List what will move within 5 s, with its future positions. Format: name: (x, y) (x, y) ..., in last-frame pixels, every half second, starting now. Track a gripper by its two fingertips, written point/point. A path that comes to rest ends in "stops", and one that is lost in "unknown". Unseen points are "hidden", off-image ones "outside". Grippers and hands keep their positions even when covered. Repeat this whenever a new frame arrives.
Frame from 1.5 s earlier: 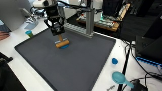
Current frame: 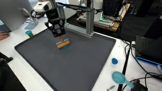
wooden roller with black mount: (62, 40) (62, 41) (62, 41) (63, 41) (63, 41) (64, 41) (63, 38) (54, 17) (60, 17) (69, 12) (75, 13)
gripper: (57, 34)/(62, 32) (57, 34)/(62, 32) (57, 34)/(62, 32) (57, 35)/(62, 33) (58, 35)/(63, 33) (59, 35)/(64, 33) (57, 30)/(63, 28) (46, 4)/(54, 4) (55, 4)/(61, 5) (66, 1)/(71, 2) (72, 3)/(76, 4)

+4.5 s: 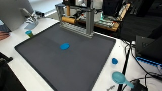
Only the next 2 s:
wooden roller with black mount: (69, 12) (74, 13) (77, 13) (80, 14) (82, 14)
gripper: (65, 1)/(70, 2) (71, 3)/(76, 4) (73, 1)/(78, 2) (78, 1)/(83, 2) (77, 1)/(84, 2)

